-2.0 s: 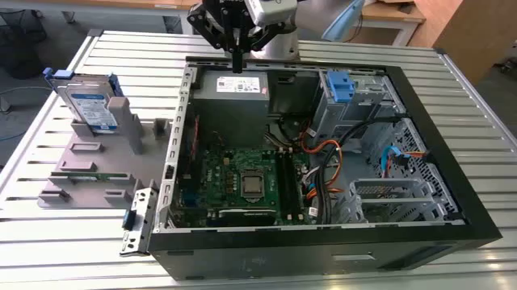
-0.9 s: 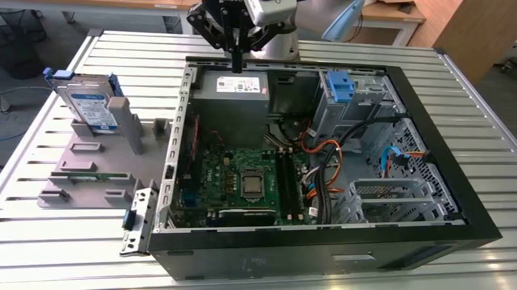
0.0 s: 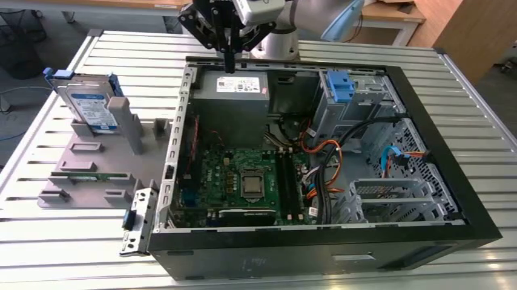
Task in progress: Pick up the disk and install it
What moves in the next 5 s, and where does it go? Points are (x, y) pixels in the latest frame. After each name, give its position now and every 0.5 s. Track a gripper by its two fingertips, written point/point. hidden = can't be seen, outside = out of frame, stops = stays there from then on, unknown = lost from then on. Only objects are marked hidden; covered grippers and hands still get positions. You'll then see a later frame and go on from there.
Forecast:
gripper: (233, 70)/(233, 70) (228, 70)/(227, 70) (222, 70)/(222, 70) (217, 69)/(217, 69) (213, 69)/(212, 69) (209, 69)/(209, 69) (208, 69)/(208, 69) (208, 69)/(208, 69) (206, 69)/(206, 69) (203, 69)/(202, 69) (199, 69)/(199, 69)

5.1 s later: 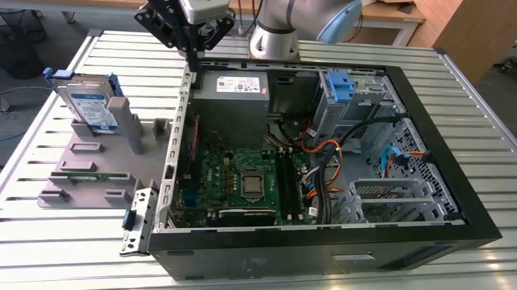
gripper: (199, 69)/(198, 69) (194, 69)/(194, 69) (190, 69)/(190, 69) (185, 69)/(185, 69) (181, 69)/(181, 69) (180, 69)/(180, 69) (180, 69)/(180, 69) (179, 69)/(178, 69) (177, 68)/(176, 68) (175, 68)/(174, 68) (172, 68)/(172, 68)

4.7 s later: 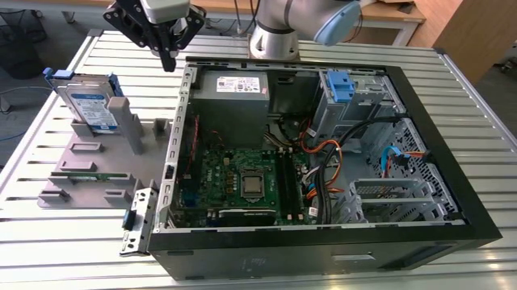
gripper: (174, 68)/(173, 68) (171, 68)/(170, 68) (167, 68)/(167, 68) (163, 68)/(162, 68) (157, 68)/(157, 68) (151, 68)/(150, 68) (149, 68)/(149, 68) (149, 68)/(149, 68) (149, 68)/(148, 68) (145, 68)/(145, 68) (140, 68)/(139, 68)

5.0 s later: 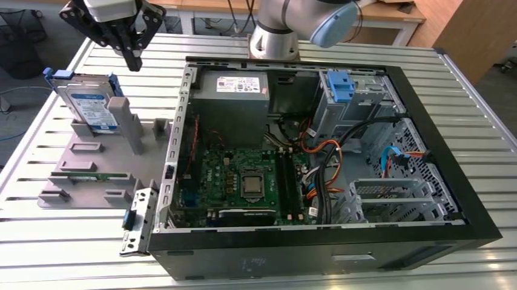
gripper: (140, 68)/(139, 68) (133, 68)/(133, 68) (128, 67)/(127, 67) (120, 67)/(119, 67) (113, 67)/(113, 67) (107, 67)/(107, 67) (101, 67)/(101, 67) stops

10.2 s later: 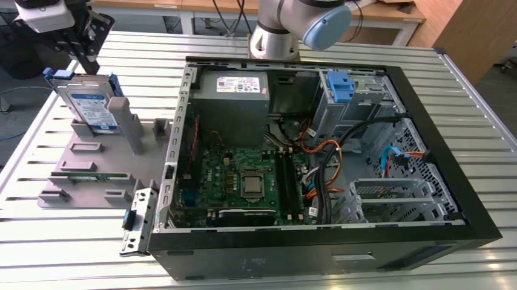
gripper: (97, 71)/(96, 71) (97, 69)/(97, 69) (93, 67)/(93, 67) (88, 67)/(88, 67) (86, 68)/(85, 68) (83, 70)/(83, 70) (80, 72)/(80, 72) stops

